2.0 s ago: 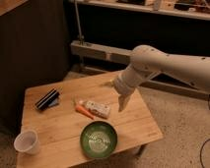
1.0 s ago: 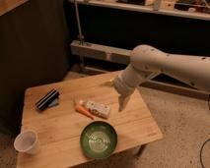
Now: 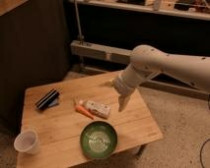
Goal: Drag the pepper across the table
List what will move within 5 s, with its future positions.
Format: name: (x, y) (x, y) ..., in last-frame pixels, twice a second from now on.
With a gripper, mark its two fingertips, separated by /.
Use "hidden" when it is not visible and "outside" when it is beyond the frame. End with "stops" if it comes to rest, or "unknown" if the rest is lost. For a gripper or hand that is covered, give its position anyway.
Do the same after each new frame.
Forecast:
robot's right gripper: (117, 109)/(100, 88) (117, 109)/(99, 89) (101, 112)/(80, 96) (95, 121)/(76, 106) (97, 119)/(83, 101) (91, 121)/(77, 104) (91, 124)/(77, 109) (91, 121)/(80, 109) (89, 120)/(82, 112) (91, 121)/(81, 110) (91, 120)/(81, 109)

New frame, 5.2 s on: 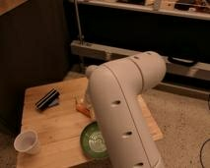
orange pepper: (84, 110) (85, 109) (85, 109) (85, 109) (84, 110) (83, 111) (82, 114) (80, 116) stops
robot's right gripper: (91, 120)/(82, 108) (92, 118)/(83, 106) (93, 114)/(85, 103) (92, 113)/(84, 102) (89, 116)/(81, 105) (86, 119)/(79, 107) (83, 116)/(79, 109) (82, 117)/(77, 110) (84, 121)/(74, 107) (83, 122)/(72, 109) (78, 121)/(71, 113)

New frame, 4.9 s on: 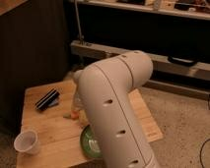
orange pepper: (79, 114) (80, 117) (81, 118) (84, 119) (85, 120) (87, 119) (88, 119) (90, 118) (92, 118) (94, 117) (97, 116)
robot's right gripper: (79, 122)/(71, 111) (75, 119)/(72, 116) (75, 119)/(73, 117) (78, 119)/(76, 117) (80, 119)/(78, 117) (82, 119)/(80, 116) (83, 118)/(81, 115) (84, 118)/(82, 115) (86, 117)/(84, 114) (90, 116)/(88, 113) (91, 116)/(89, 113)

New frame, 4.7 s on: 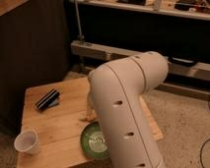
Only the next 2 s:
orange pepper: (95, 117) (98, 116) (101, 115) (103, 115) (106, 115)
robot's right gripper: (90, 116)/(88, 113) (94, 116)/(92, 113) (95, 115)/(94, 112) (97, 115)/(95, 112) (101, 115)/(99, 112)

